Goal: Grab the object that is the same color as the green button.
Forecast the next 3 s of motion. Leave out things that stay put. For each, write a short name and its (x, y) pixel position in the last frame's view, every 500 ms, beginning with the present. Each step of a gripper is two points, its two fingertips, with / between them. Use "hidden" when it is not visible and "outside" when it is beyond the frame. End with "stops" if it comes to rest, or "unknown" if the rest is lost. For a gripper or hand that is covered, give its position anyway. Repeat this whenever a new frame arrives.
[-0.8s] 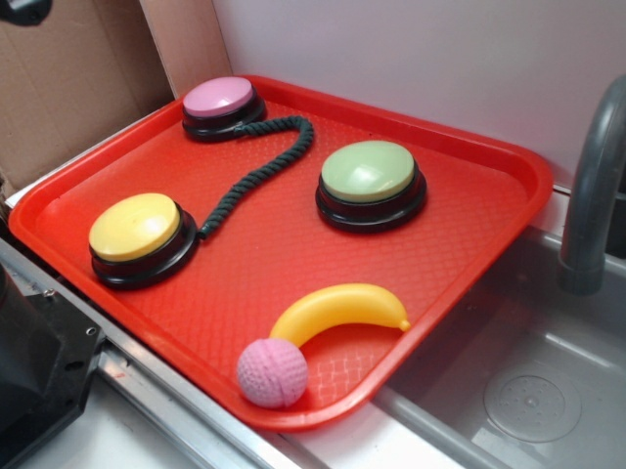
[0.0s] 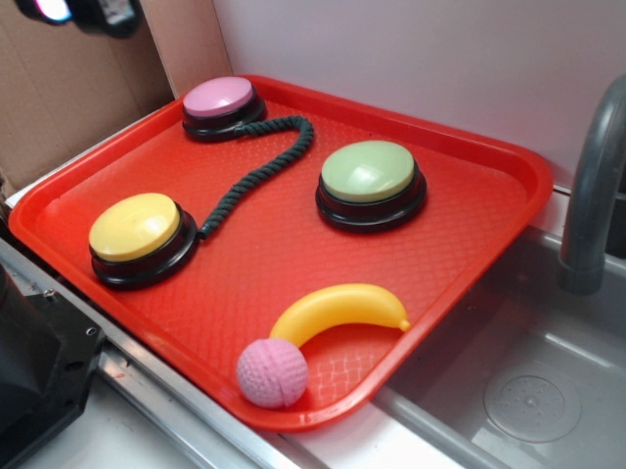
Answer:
dark green rope: (271, 168) (271, 168) (271, 168) (271, 169) (268, 166) (263, 152) (249, 109)
robot's right gripper: (69, 28)/(122, 37) (169, 97)/(224, 104) (210, 170)/(264, 182) (228, 188)/(280, 200) (246, 184)/(276, 189) (248, 180)/(264, 182) (237, 107)/(252, 109)

